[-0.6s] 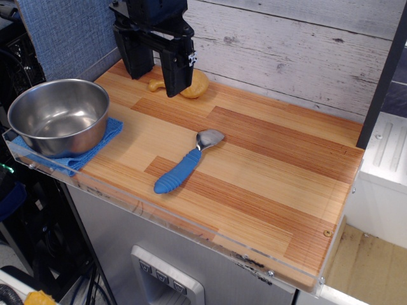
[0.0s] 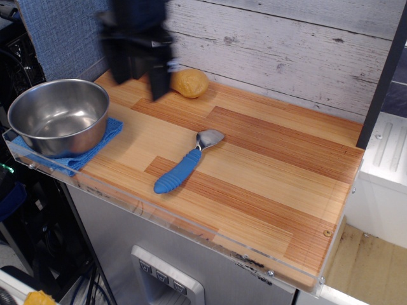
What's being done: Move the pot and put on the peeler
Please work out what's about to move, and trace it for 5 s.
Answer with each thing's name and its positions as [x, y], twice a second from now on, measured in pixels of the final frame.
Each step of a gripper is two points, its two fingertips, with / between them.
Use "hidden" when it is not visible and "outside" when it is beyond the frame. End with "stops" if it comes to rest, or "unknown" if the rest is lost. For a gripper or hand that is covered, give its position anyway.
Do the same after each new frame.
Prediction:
stainless steel pot: [59, 118] [59, 118] [59, 118] [59, 118] [60, 118] [36, 90] [88, 84] [186, 116] [259, 153] [272, 166] [275, 167]
black robot gripper: [119, 83]/[158, 100] [98, 101]/[135, 117] [77, 119]/[113, 134] [76, 132]/[103, 147] [84, 133]/[100, 147] [67, 103]/[78, 110] [126, 100]/[138, 109] [229, 140]/[242, 150] [300, 182]/[313, 194] [303, 195]/[317, 208] [296, 197]/[323, 215]

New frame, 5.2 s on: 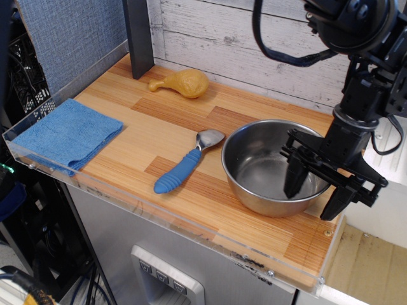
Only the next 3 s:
stainless steel pot: [277, 168] [277, 171] [273, 172] [273, 172] [259, 174] stops
black robot gripper: [289, 197]/[326, 220] [285, 193]/[332, 213] [292, 193]/[336, 207] [290, 189]/[339, 205] [237, 170]/[293, 194] stops

